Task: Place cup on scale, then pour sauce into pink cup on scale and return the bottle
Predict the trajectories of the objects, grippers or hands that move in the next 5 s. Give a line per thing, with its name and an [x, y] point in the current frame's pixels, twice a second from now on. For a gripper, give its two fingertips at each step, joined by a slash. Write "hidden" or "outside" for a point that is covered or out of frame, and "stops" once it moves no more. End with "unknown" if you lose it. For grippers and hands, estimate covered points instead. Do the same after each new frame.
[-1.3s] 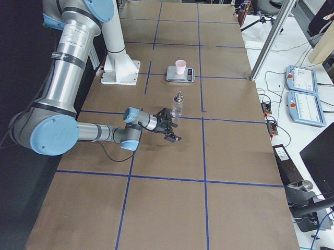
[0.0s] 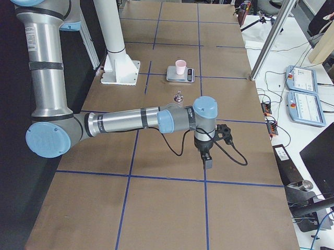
robot's right gripper: [202, 149]/[208, 166] [179, 166]/[182, 184] [178, 163]/[181, 181] [179, 163]/[181, 181] [179, 162]/[182, 180] [179, 162]/[182, 180] [181, 161]/[184, 179] stops

